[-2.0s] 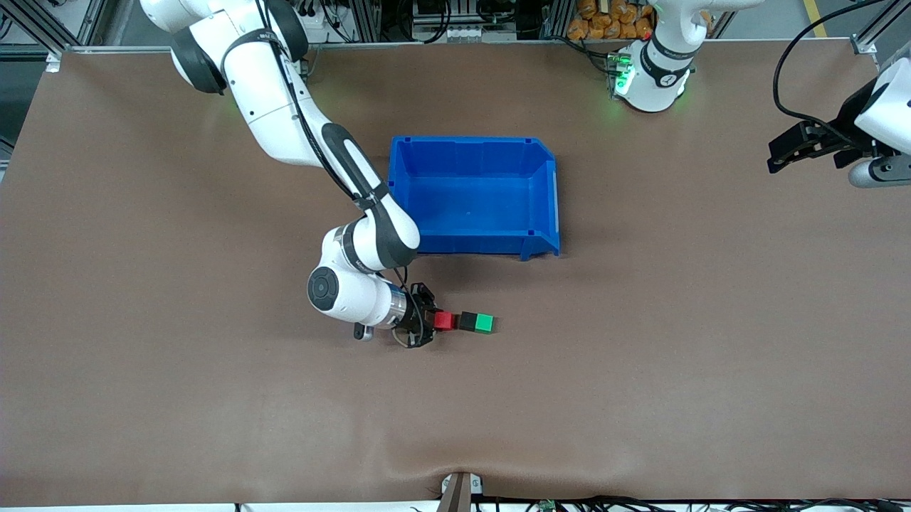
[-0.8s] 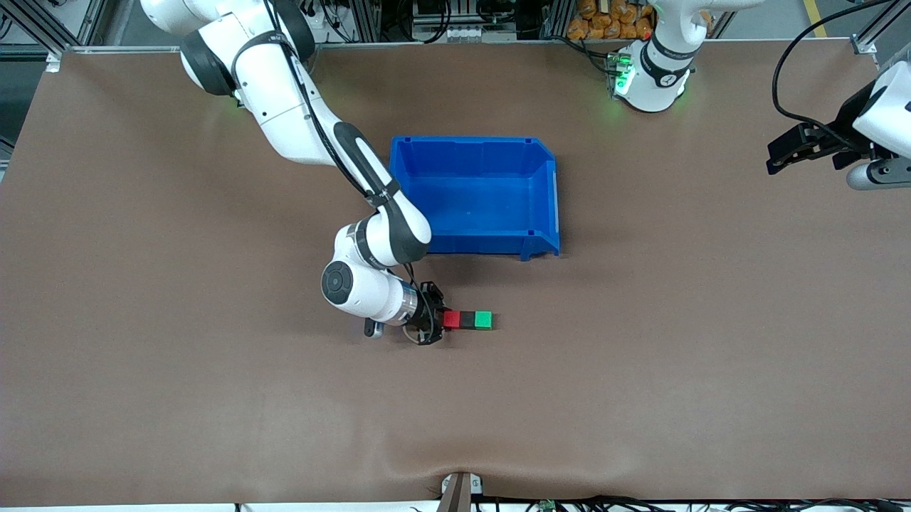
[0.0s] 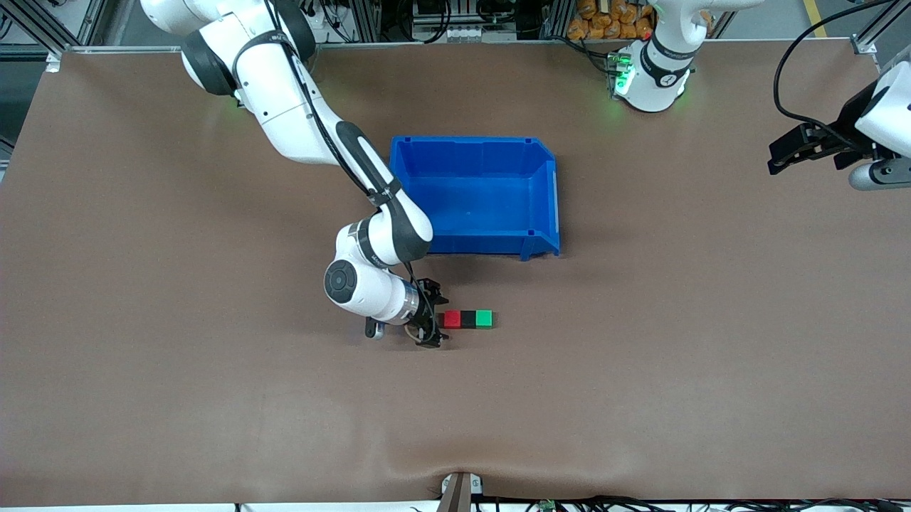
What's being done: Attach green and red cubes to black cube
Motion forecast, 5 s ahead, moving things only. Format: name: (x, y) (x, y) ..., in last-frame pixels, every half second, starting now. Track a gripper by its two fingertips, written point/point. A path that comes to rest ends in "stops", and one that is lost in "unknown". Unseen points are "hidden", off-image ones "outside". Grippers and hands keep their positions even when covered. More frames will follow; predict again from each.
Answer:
left gripper: (448, 337)/(448, 302) (445, 340)/(444, 301) (441, 343)/(441, 301) (437, 346)/(436, 304) (431, 348)/(428, 306) (423, 349)/(419, 308) (413, 350)/(406, 310) (404, 352)/(395, 312) (398, 356)/(388, 315) (386, 353)/(373, 313) (368, 348)/(354, 308)
right gripper: (772, 174)/(769, 161) (772, 174)/(770, 161) (773, 176)/(770, 163) (769, 178)/(766, 165) (766, 179)/(763, 167) (764, 179)/(762, 168) (765, 180)/(762, 168) (766, 180)/(763, 169) (760, 181)/(758, 168) (749, 178)/(747, 166) (739, 174)/(738, 162)

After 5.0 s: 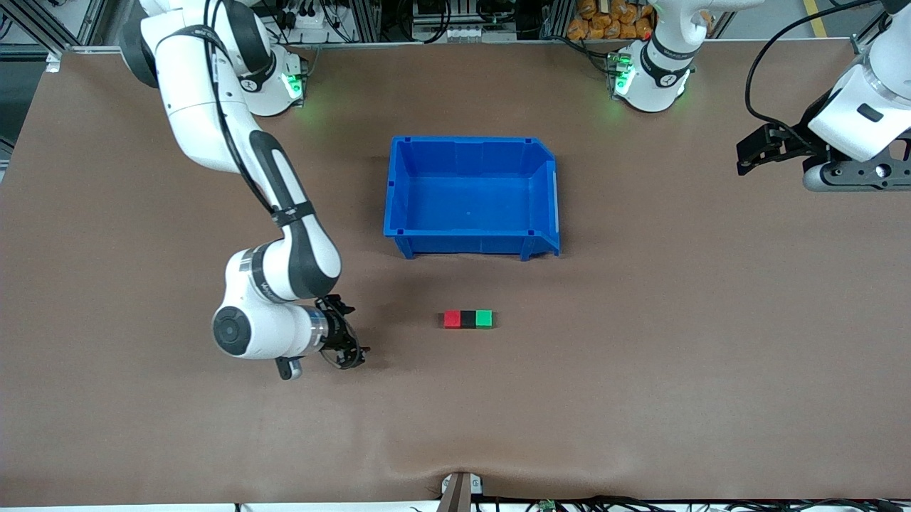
left gripper: (369, 348)/(354, 309) (361, 346)/(346, 306) (353, 346)/(335, 306) (337, 343)/(316, 305) (321, 344)/(308, 314) (306, 345)/(303, 326) (288, 342)/(292, 330) (269, 336)/(273, 323) (249, 329)/(254, 316) (229, 322)/(233, 309) (205, 315)/(208, 303)

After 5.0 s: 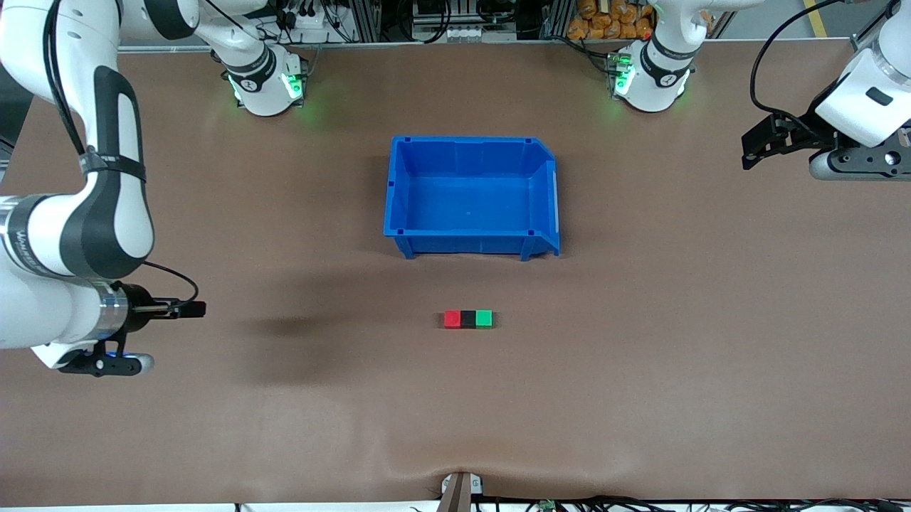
left gripper: (204, 314)/(206, 303) (189, 305)/(190, 294) (176, 297)/(177, 285) (170, 288)/(171, 276) (163, 274)/(164, 263) (157, 264)/(157, 253) (147, 249)/(148, 238) (139, 239)/(139, 228) (140, 238)/(140, 227) (132, 232)/(134, 221) (120, 224)/(121, 212)
right gripper: (744, 168)/(742, 156) (744, 170)/(742, 159) (742, 175)/(741, 164) (740, 184)/(738, 172) (738, 191)/(735, 179) (734, 192)/(731, 179) (726, 202)/(724, 189) (720, 210)/(717, 198) (716, 210)/(713, 198) (718, 210)/(716, 197) (722, 206)/(720, 194)

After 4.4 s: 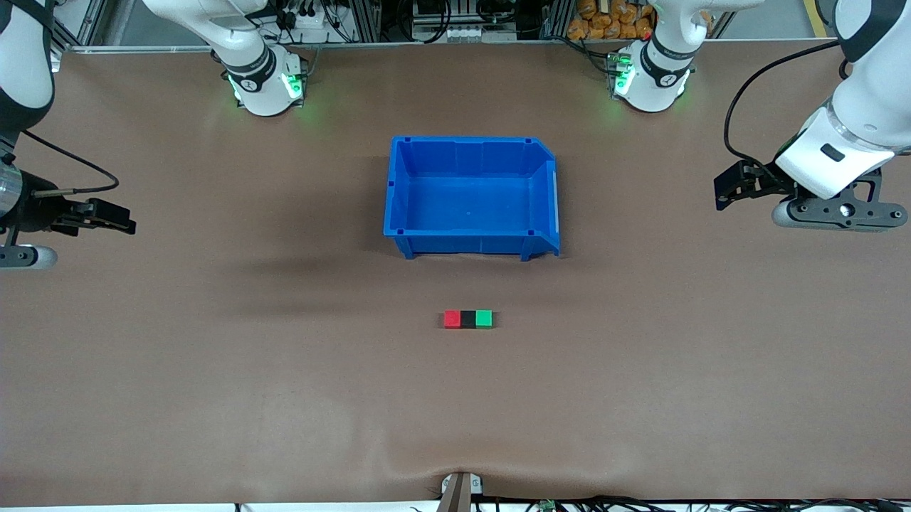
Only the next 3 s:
left gripper: (134, 233)/(135, 222) (121, 225)/(122, 213) (108, 216)/(110, 203) (94, 205)/(96, 192) (78, 187)/(80, 176) stops
right gripper: (717, 210)/(716, 198) (722, 207)/(720, 194) (726, 203)/(723, 191) (734, 194)/(731, 181) (755, 167)/(752, 154) (767, 160)/(764, 147) (774, 159)/(771, 146)

